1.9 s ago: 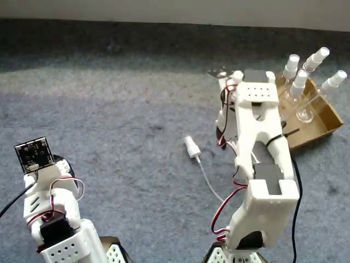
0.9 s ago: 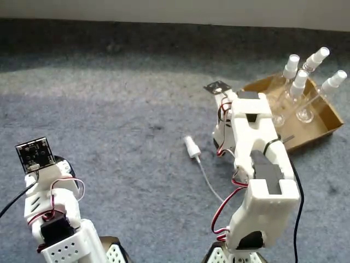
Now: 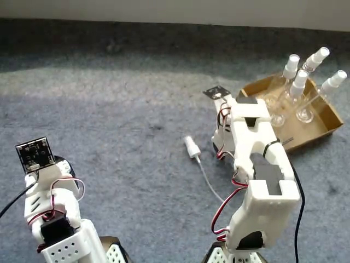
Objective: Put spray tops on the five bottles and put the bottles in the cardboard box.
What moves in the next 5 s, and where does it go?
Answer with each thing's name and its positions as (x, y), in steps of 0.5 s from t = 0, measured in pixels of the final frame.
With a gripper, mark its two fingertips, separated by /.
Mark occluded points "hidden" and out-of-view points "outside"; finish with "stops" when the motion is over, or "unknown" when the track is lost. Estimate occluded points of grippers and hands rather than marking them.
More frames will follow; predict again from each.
clear plastic bottle: hidden hidden (254, 147) hidden hidden hidden hidden (247, 163) (249, 162) (252, 162) (256, 162)
left gripper: (50, 159)/(56, 157) (50, 159)/(56, 157) (54, 158)/(60, 156) (71, 155)/(78, 154) (93, 156)/(100, 156) (100, 154)/(107, 155) (105, 151)/(111, 152) (115, 148)/(122, 149) (149, 142)/(158, 145) (163, 142)/(176, 144) (173, 143)/(190, 144)
right gripper: (221, 159)/(256, 152) (226, 156)/(255, 149) (230, 147)/(261, 139) (239, 142)/(271, 134) (237, 145)/(270, 138) (235, 146)/(266, 141) (232, 148)/(261, 144) (230, 149)/(257, 146) (232, 149)/(259, 146) (237, 148)/(264, 146) (242, 146)/(268, 146)

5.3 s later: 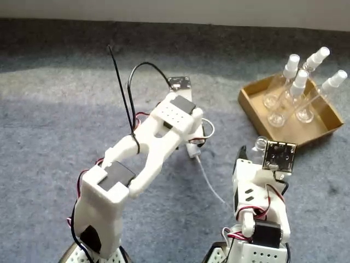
white spray top with dip tube: (200, 163) (196, 165) (189, 163) (173, 150) (158, 137) (154, 120) (170, 98) (186, 76) (194, 90) (202, 105) (202, 116)
clear plastic bottle: (258, 162) (258, 162) (255, 161) (241, 157) (226, 154) (215, 150) (211, 148) (206, 146) stops
left gripper: (178, 144)/(198, 144) (180, 144)/(195, 144) (179, 142)/(189, 141) (165, 123)/(176, 124) (151, 105)/(164, 106) (146, 87)/(162, 88) (155, 70)/(177, 71) (165, 53)/(191, 54) (180, 69)/(203, 74) (195, 85)/(215, 94) (196, 99)/(214, 107)
right gripper: (244, 145)/(271, 146) (244, 145)/(271, 146) (241, 145)/(268, 145) (225, 142)/(251, 140) (210, 140)/(234, 136) (198, 136)/(222, 130) (193, 132)/(216, 125) (187, 128)/(210, 119) stops

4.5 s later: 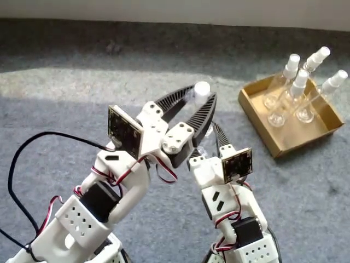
white spray top with dip tube: (202, 105) (202, 116) (202, 126) (203, 127) (205, 125) (207, 125) (204, 130) (201, 133) (205, 130) (218, 124) (242, 122)
clear plastic bottle: (206, 146) (206, 147) (205, 147) (205, 147) (205, 148) (205, 150) (204, 151) (203, 151) (206, 150) (217, 146) (237, 144)
left gripper: (195, 85)/(215, 94) (196, 99)/(214, 107) (196, 112)/(213, 120) (199, 111)/(215, 121) (201, 110)/(217, 120) (202, 111)/(219, 120) (199, 116)/(214, 125) (196, 119)/(212, 129) (190, 119)/(212, 133) (175, 116)/(204, 132) (146, 118)/(163, 127)
right gripper: (188, 128)/(211, 121) (187, 129)/(211, 121) (186, 129)/(211, 122) (186, 129)/(211, 122) (186, 131)/(212, 124) (185, 133)/(213, 126) (185, 134)/(211, 126) (185, 135)/(210, 126) (188, 133)/(213, 125) (200, 129)/(226, 124) (224, 124)/(250, 124)

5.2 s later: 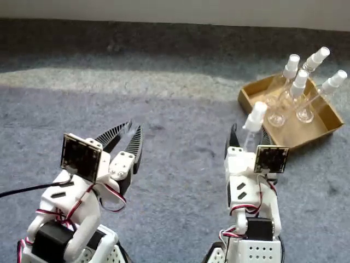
white spray top with dip tube: (254, 121) (277, 113) (301, 106) (326, 102) (328, 108) (331, 102) (332, 100) (330, 98) (324, 96) (321, 97) (321, 99)
clear plastic bottle: (248, 144) (267, 136) (288, 129) (310, 124) (310, 126) (314, 119) (315, 117) (313, 116) (309, 115) (307, 115) (306, 117)
left gripper: (131, 121)/(140, 125) (106, 131)/(115, 133) (95, 144)/(103, 145) (102, 164)/(109, 164) stops
right gripper: (236, 123)/(261, 125) (256, 118)/(282, 121) (278, 111)/(304, 116) (303, 100)/(330, 109) (305, 110)/(328, 119) (310, 102)/(331, 113) (310, 100)/(331, 111) (308, 98)/(329, 110) (304, 97)/(324, 108) (302, 98)/(322, 108) (301, 100)/(322, 110)

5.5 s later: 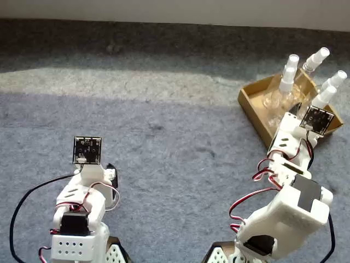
white spray top with dip tube: (321, 101) (326, 105) (331, 109) (332, 110) (341, 114) hidden hidden hidden (346, 115) stops
clear plastic bottle: (306, 118) (308, 121) (310, 124) (311, 125) (313, 126) stops
left gripper: (102, 164)/(109, 164) (102, 164)/(109, 164) (102, 164)/(109, 164) (102, 164)/(109, 164) (102, 164)/(109, 164) (102, 164)/(109, 164) (98, 167)/(105, 167) (98, 173)/(105, 173) (99, 168)/(106, 168) (104, 173)/(111, 174) (110, 181)/(117, 183)
right gripper: (301, 102)/(322, 112) (301, 107)/(327, 119) (301, 112)/(333, 127) (297, 120)/(332, 133) (299, 117)/(335, 132) (303, 121)/(339, 134) (310, 111)/(345, 126) (298, 112)/(332, 119) (287, 133)/(314, 135) (273, 141)/(296, 140) (256, 144)/(278, 141)

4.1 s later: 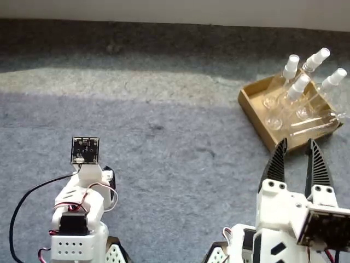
left gripper: (99, 167)/(107, 167) (105, 175)/(112, 176) (111, 183)/(118, 184) (105, 187)/(112, 188) (104, 186)/(111, 187) (103, 186)/(111, 187) (103, 186)/(111, 187) (103, 186)/(111, 187) (103, 186)/(111, 187) (103, 186)/(111, 187) (100, 186)/(107, 186)
right gripper: (285, 138)/(311, 139) (269, 141)/(293, 140) (253, 145)/(275, 142) (243, 153)/(265, 149) (233, 155)/(256, 152) (225, 164)/(259, 161) (222, 171)/(262, 168) (221, 181)/(260, 178) (226, 184)/(255, 183) (230, 187)/(250, 189) (232, 189)/(248, 192)

